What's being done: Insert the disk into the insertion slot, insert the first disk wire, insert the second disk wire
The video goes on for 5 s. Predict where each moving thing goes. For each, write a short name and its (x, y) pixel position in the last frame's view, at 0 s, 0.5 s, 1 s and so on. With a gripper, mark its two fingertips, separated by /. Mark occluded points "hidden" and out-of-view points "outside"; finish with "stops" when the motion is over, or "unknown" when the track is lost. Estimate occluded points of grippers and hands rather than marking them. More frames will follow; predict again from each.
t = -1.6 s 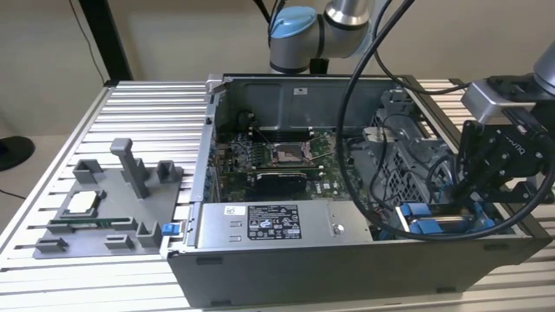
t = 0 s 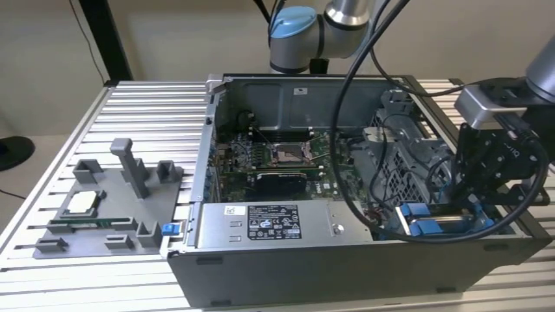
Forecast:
gripper: (458, 200)/(458, 200) (457, 201)/(457, 201) (457, 202)/(457, 202) (457, 202)/(457, 202) (460, 198)/(460, 198) (468, 188)/(468, 188) (474, 180)/(474, 180) (474, 180)/(474, 180) (475, 180)/(475, 180) (483, 179)/(483, 179) (491, 179)/(491, 179)

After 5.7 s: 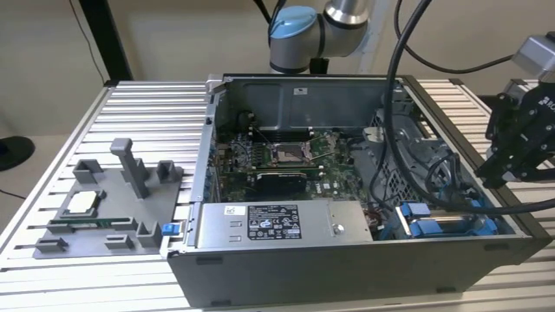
gripper: (485, 179)/(485, 179) (483, 179)/(483, 179) (482, 179)/(482, 179) (481, 179)/(481, 179) (471, 150)/(505, 201) (469, 152)/(502, 203) (467, 152)/(498, 203) (466, 153)/(495, 203) stops

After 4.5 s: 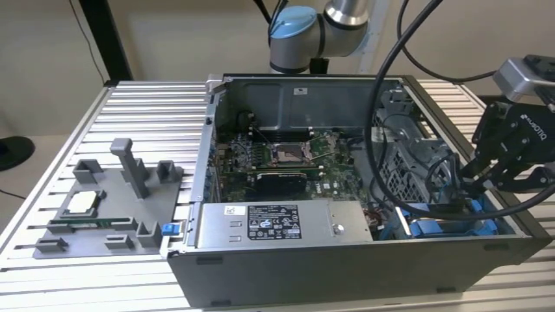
black disk wire with connector: (443, 172) (443, 172) (443, 173) (443, 173) (443, 173) (443, 173) (443, 173) (443, 170) (443, 167) (440, 164) (436, 161)
gripper: (463, 153)/(489, 204) (465, 155)/(492, 206) (465, 155)/(492, 207) (465, 156)/(492, 207) (463, 156)/(490, 207) (463, 155)/(489, 207) (468, 184)/(468, 184) (469, 182)/(469, 182) (474, 174)/(474, 174) (471, 170)/(471, 170) (460, 168)/(460, 168)

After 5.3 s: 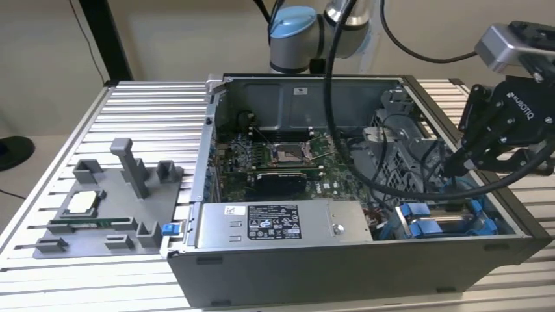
black disk wire with connector: (433, 159) (430, 161) (428, 162) (431, 164) (435, 167) (438, 169) (438, 171) (437, 173) (437, 175) (436, 178) (436, 181)
gripper: (451, 169)/(451, 169) (438, 170)/(438, 170) (439, 172)/(439, 172) (448, 174)/(448, 174) (458, 177)/(458, 177) (462, 182)/(462, 182) (458, 186)/(458, 186) (456, 187)/(456, 187) (454, 190)/(454, 190) (451, 195)/(451, 195) (451, 199)/(451, 199)

